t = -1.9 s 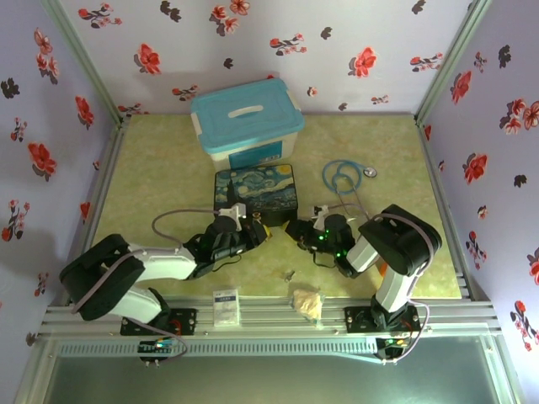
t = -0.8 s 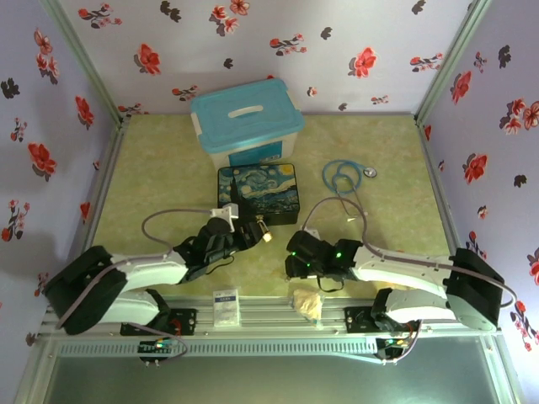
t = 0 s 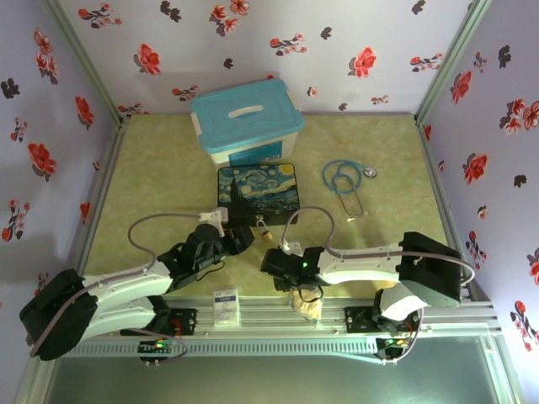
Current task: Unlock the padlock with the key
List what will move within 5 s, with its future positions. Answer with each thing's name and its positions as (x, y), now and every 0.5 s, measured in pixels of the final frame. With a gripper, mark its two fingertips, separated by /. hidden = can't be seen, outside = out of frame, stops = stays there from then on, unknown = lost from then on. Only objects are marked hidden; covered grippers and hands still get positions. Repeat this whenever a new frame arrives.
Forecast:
small metal key: hidden hidden hidden hidden hidden hidden hidden (297, 248) hidden hidden (282, 231)
robot's left gripper: (244, 233)/(253, 230) (243, 236)/(252, 233) (243, 236)/(252, 233) (245, 238)/(255, 236) (247, 239)/(256, 237) (249, 239)/(258, 237) (258, 234)/(268, 232) (274, 234)/(284, 232) (283, 240)/(291, 239) (289, 242)/(289, 242) (277, 232)/(277, 232)
robot's right gripper: (281, 279)/(293, 278) (280, 276)/(289, 273) (293, 274)/(293, 274) (309, 272)/(314, 271) (308, 270)/(319, 268) (308, 270)/(308, 270) (307, 261)/(307, 261) (291, 255)/(291, 255) (280, 257)/(280, 257) (282, 255)/(282, 255) (280, 249)/(298, 238)

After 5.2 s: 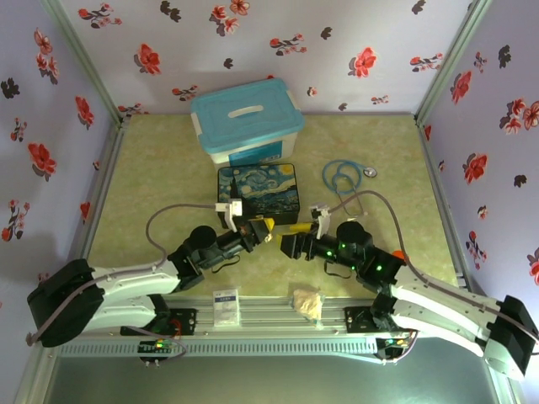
small metal key: (282, 231) (264, 226) (259, 220) (253, 218) (248, 218) (246, 217) (252, 221) (268, 228) (285, 236) (293, 240) (295, 241)
robot's left gripper: (273, 221)/(273, 221) (264, 210)/(264, 210) (258, 208)/(258, 208) (255, 207)/(255, 207) (249, 205)/(249, 205) (248, 204)/(248, 204) (236, 206)/(241, 208) (250, 214)/(256, 214) (254, 232)/(268, 229) (255, 235)/(271, 233) (265, 233)/(274, 233)
robot's right gripper: (278, 236)/(290, 229) (263, 234)/(265, 230) (257, 227)/(257, 225) (252, 223)/(252, 222) (251, 223)/(251, 221) (247, 220)/(247, 220) (256, 223)/(256, 223) (263, 231)/(263, 231) (292, 235)/(292, 235) (297, 240)/(297, 240) (299, 241)/(299, 241)

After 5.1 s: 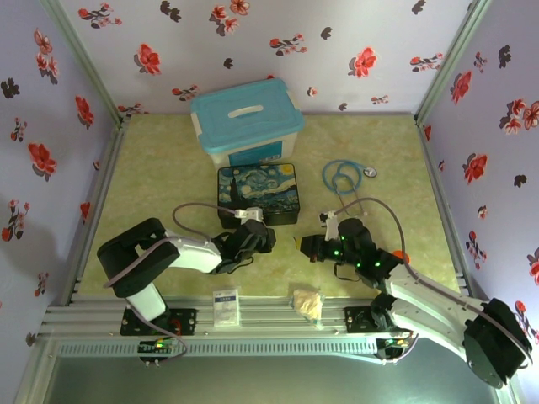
brass padlock: hidden (267, 230) (267, 223) (266, 218) (266, 214) (265, 211) (264, 210) (263, 208) (262, 209) (264, 211) (267, 214)
small metal key: (296, 241) (288, 243) (282, 242) (280, 237) (278, 230) (277, 224) (277, 220) (277, 216) (276, 215) (278, 217) (280, 220)
robot's left gripper: (267, 234)/(273, 233) (268, 237)/(270, 236) (271, 230)/(272, 229) (270, 222)/(271, 221) (270, 220)/(271, 219) (270, 217)/(271, 216) (270, 215)/(271, 214) (270, 213)/(271, 212) (269, 213)/(270, 212) (270, 214)/(270, 213) (273, 216)/(274, 215)
robot's right gripper: (299, 241)/(299, 241) (292, 243)/(292, 243) (286, 240)/(286, 240) (282, 236)/(282, 236) (281, 228)/(281, 228) (280, 224)/(280, 224) (280, 221)/(280, 221) (281, 217)/(281, 217) stops

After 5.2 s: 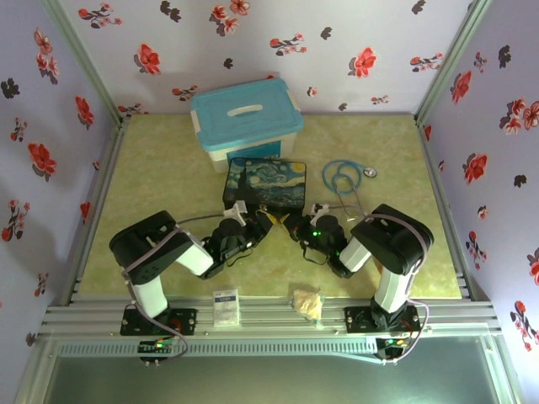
Starry Night tin box: (264, 189) (266, 191) (268, 192) (268, 194) (268, 195) (268, 196) (268, 197) (267, 199) (266, 200) (264, 199) (261, 198)
brass padlock: (268, 215) (269, 218) (269, 222) (269, 224) (269, 226) (269, 228) (268, 229) (268, 231) (268, 233) (265, 234) (262, 235)
small metal key: (280, 221) (281, 226) (282, 230) (283, 233) (282, 235) (280, 238) hidden hidden (280, 245) (274, 247) (267, 250)
robot's left gripper: (274, 220)/(275, 220) (275, 226)/(275, 225) (276, 230)/(277, 229) (277, 232)/(278, 231) (276, 233)/(276, 232) (275, 234)/(276, 234) (276, 235)/(277, 234) (277, 236)/(278, 236) (276, 240)/(277, 239) (271, 241)/(273, 240) (260, 244)/(265, 242)
robot's right gripper: (281, 219)/(281, 219) (282, 225)/(282, 225) (287, 224)/(292, 227) (288, 244)/(298, 240) (291, 248)/(298, 239) (285, 247)/(291, 237) (283, 237)/(286, 232) (283, 239)/(283, 239) (281, 246)/(282, 244) (285, 236)/(295, 228) (287, 233)/(297, 226)

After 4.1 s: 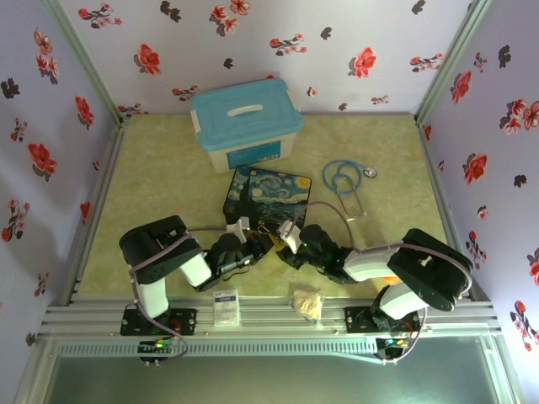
Starry Night tin box: (266, 200) (263, 199) (261, 198) (258, 199) (256, 200) (255, 200) (256, 200) (256, 200) (254, 199) stops
brass padlock: (268, 233) (264, 234) (261, 235) hidden hidden hidden hidden (250, 239) stops
small metal key: (280, 245) (273, 248) (266, 250) hidden hidden hidden hidden (254, 253) (252, 253) (250, 253) hidden
robot's left gripper: (276, 241)/(276, 240) (270, 241)/(272, 240) (260, 243)/(264, 242) (251, 244)/(253, 244) (241, 245)/(245, 245) (249, 248)/(257, 250) (234, 234)/(260, 238) (215, 218)/(240, 215) (210, 220)/(234, 216) stops
robot's right gripper: (278, 248)/(283, 241) (285, 235)/(295, 227) (288, 233)/(297, 226) (290, 232)/(299, 226) (291, 233)/(299, 227) (291, 234)/(299, 228) (287, 230)/(306, 221) (263, 240)/(282, 234) (250, 237)/(265, 235) (248, 234)/(255, 233) (248, 245)/(256, 244)

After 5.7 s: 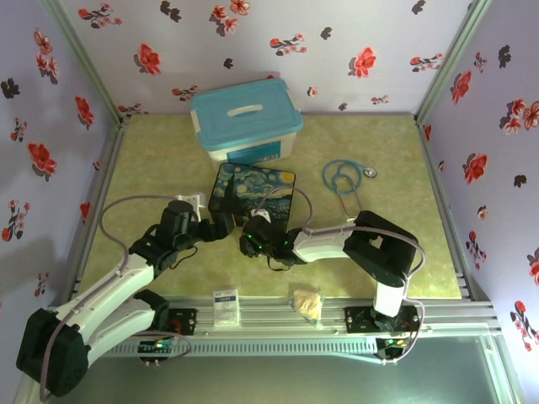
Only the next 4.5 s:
brass padlock: hidden (250, 237) (252, 233) (254, 230) (256, 227) (264, 220) (271, 215) (272, 218) (286, 234) (311, 243)
small metal key: hidden hidden hidden hidden (245, 237) (252, 230) (260, 227) (259, 226) (277, 241) (302, 252)
robot's left gripper: (208, 222)/(231, 218) (204, 212)/(229, 209) (207, 194)/(233, 194) (213, 197)/(230, 198) (213, 197)/(230, 197) (214, 197)/(230, 197) (217, 196)/(232, 197) (217, 197)/(232, 197) (215, 198)/(231, 199) (208, 202)/(233, 202)
robot's right gripper: (245, 242)/(253, 241) (249, 241)/(251, 241) (249, 238)/(251, 239) (251, 235)/(253, 236) (252, 228)/(253, 230) (259, 222)/(260, 223) (267, 219)/(269, 221) (266, 219)/(267, 220) (281, 231)/(283, 233) (305, 246)/(307, 247)

